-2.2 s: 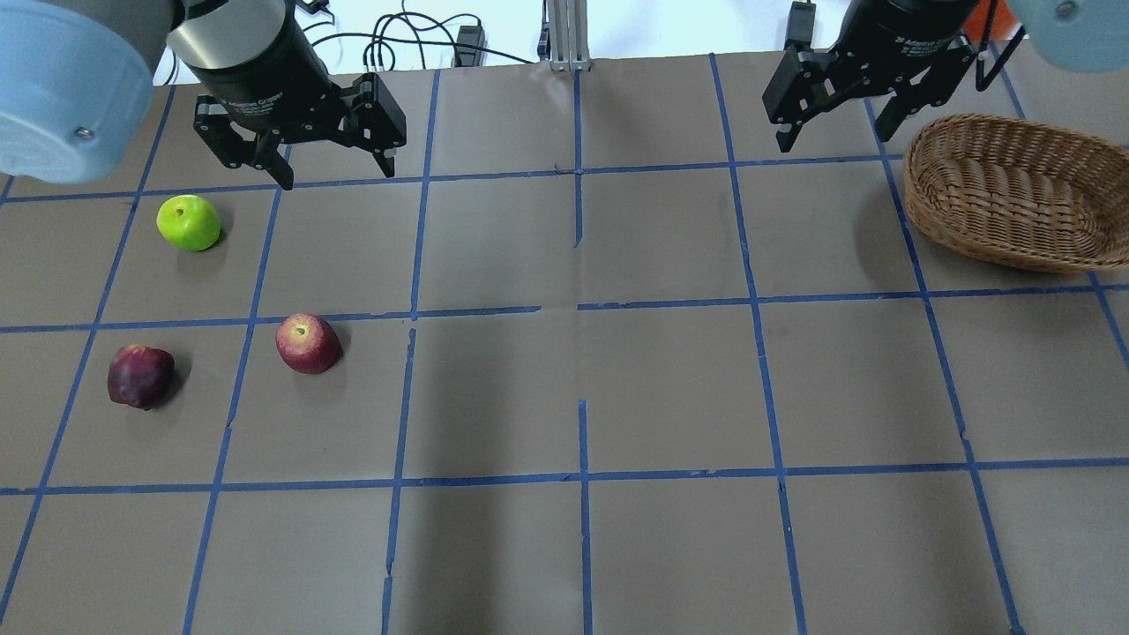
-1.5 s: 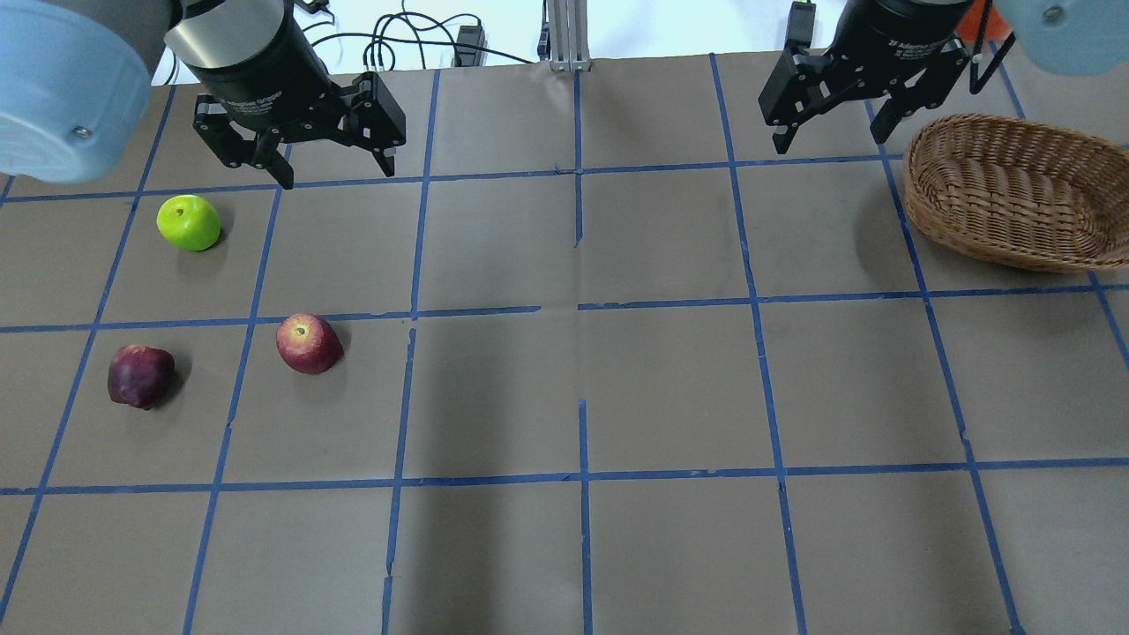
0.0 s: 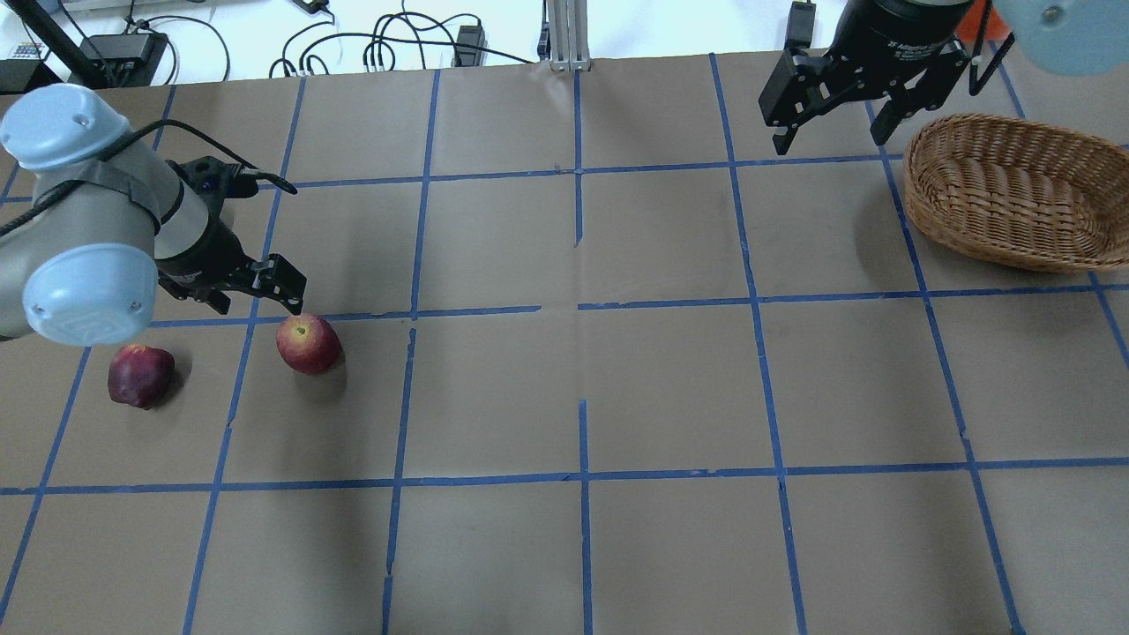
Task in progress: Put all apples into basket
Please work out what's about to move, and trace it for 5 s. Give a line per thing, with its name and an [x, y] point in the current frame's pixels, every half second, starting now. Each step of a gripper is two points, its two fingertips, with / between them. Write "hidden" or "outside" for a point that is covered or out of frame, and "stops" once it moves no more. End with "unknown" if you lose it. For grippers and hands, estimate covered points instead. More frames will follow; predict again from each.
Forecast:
red apple: [309, 344] [309, 344] [311, 340] [368, 294] [516, 272] [571, 301] [584, 306] stops
robot's left gripper: [236, 312]/[301, 313] [270, 339]/[329, 337] [290, 346]/[339, 343] [346, 293]/[395, 281] [496, 280]/[544, 259] [553, 314]/[601, 296] [536, 291]/[597, 267] [382, 247]/[447, 224] [186, 281]/[254, 274] [110, 325]/[171, 331] [111, 363]/[169, 376]
robot's right gripper: [781, 148]/[870, 140] [780, 148]/[870, 140] [781, 148]/[871, 140] [782, 149]/[872, 140] [783, 152]/[873, 143] [784, 157]/[873, 143] [792, 160]/[880, 143] [759, 195]/[842, 185] [605, 262]/[679, 260] [543, 301]/[609, 299] [556, 309]/[619, 301]

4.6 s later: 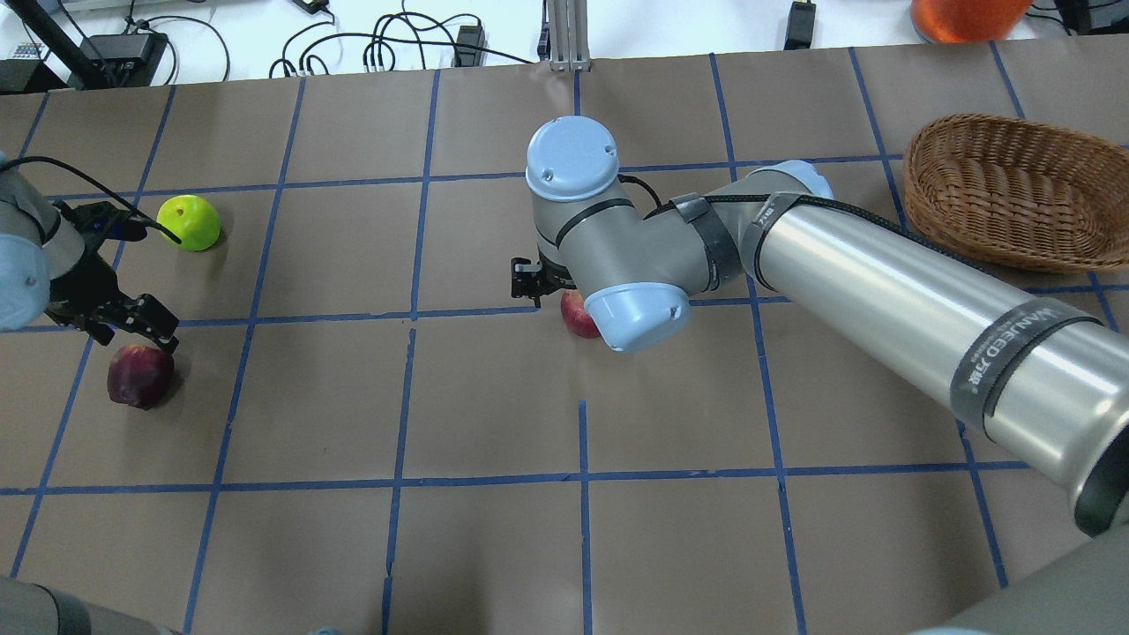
red apple: [587, 307] [589, 309] [589, 311] [678, 262] [785, 206] [983, 178] [1009, 177] [1019, 171] [1009, 161] [1000, 157] [995, 155]
dark purple-red apple: [141, 376] [144, 378] [144, 375] [229, 324] [332, 277] [507, 288] [574, 294] [606, 300] stops
robot's left gripper: [111, 338]/[171, 346] [116, 370]/[172, 383] [126, 371]/[173, 382] [187, 316]/[239, 316] [388, 285]/[439, 269] [544, 324]/[593, 302] [545, 312]/[602, 284] [454, 249]/[513, 217] [286, 208]/[350, 191] [173, 189]/[235, 189] [147, 191]/[200, 200]
robot's right gripper: [542, 302]/[607, 300] [559, 310]/[622, 301] [559, 314]/[619, 306] [601, 267]/[653, 265] [859, 190]/[915, 184] [1018, 170]/[1070, 154] [1051, 178]/[1108, 158] [1002, 150]/[1066, 129] [781, 197]/[847, 187] [608, 283]/[675, 276] [581, 307]/[643, 301]

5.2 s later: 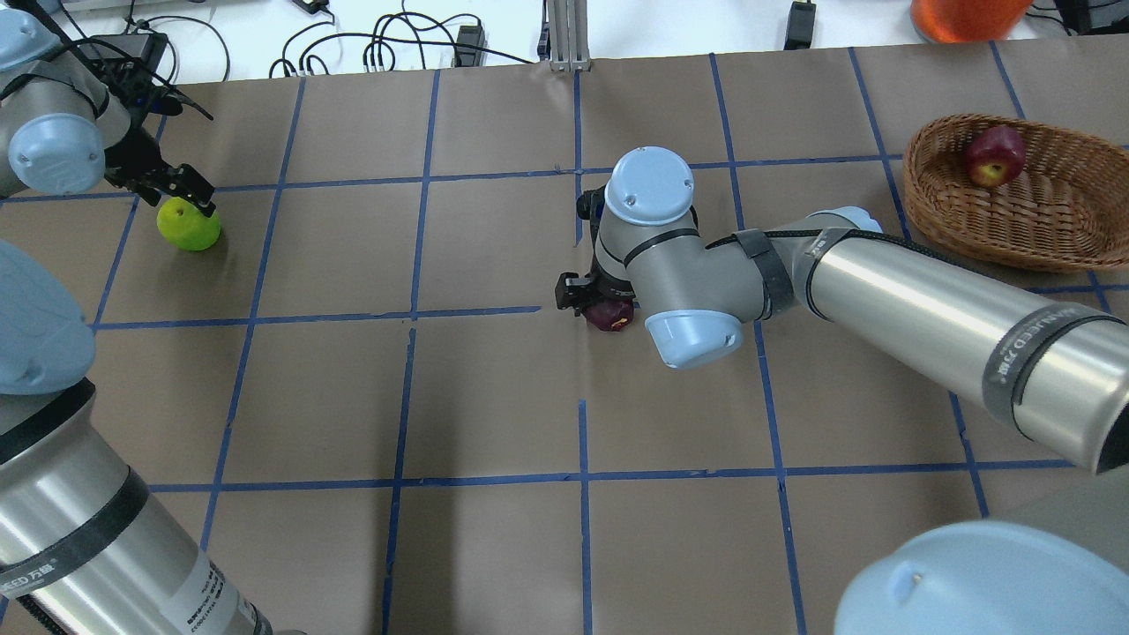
dark purple-red apple: [607, 303] [612, 292] [753, 174] [919, 159] [1087, 170] [1076, 181] [1053, 190] stops
green apple: [189, 222] [189, 222] [218, 205] [362, 225] [532, 255] [587, 312] stops
robot's left gripper: [158, 201]/[209, 210] [174, 220]/[220, 229] [190, 211]/[238, 213] [335, 210]/[390, 199] [507, 256]/[560, 237] [560, 318]/[612, 302] [542, 283]/[603, 262] [440, 220]/[515, 199] [319, 223]/[410, 202] [279, 209]/[370, 199] [257, 222]/[352, 211]
robot's right gripper: [579, 310]/[640, 304] [584, 296]/[632, 291] [691, 179]/[743, 176] [961, 127]/[1016, 119] [1065, 175]/[1114, 163] [1062, 166]/[1120, 151] [1019, 124]/[1081, 111] [879, 134]/[941, 130] [668, 186]/[734, 186] [566, 248]/[630, 255] [554, 296]/[615, 300]

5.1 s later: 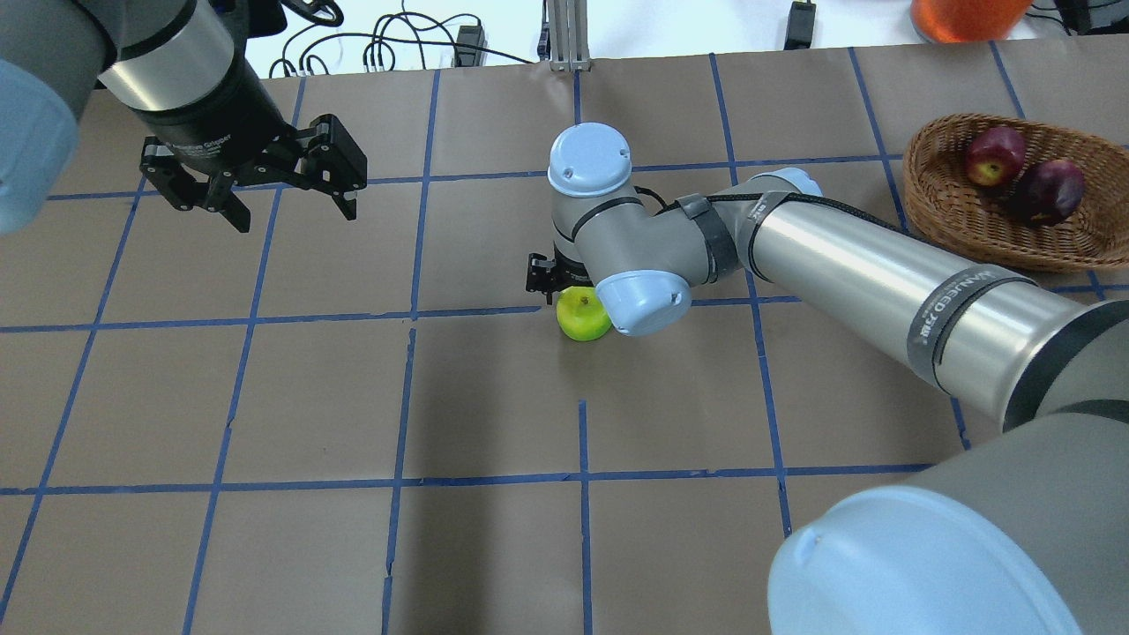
green apple: [584, 312] [590, 303] [635, 246] [806, 179] [986, 167] [982, 185] [981, 203] stops
robot's right gripper: [554, 299]/[614, 303] [559, 308]/[617, 309] [605, 247]/[661, 243] [837, 161]/[891, 149] [951, 176]/[1000, 161] [962, 165]/[1019, 148] [904, 111]/[973, 96] [731, 154]/[817, 142] [783, 172]/[876, 162] [803, 147]/[896, 137] [805, 146]/[898, 136]

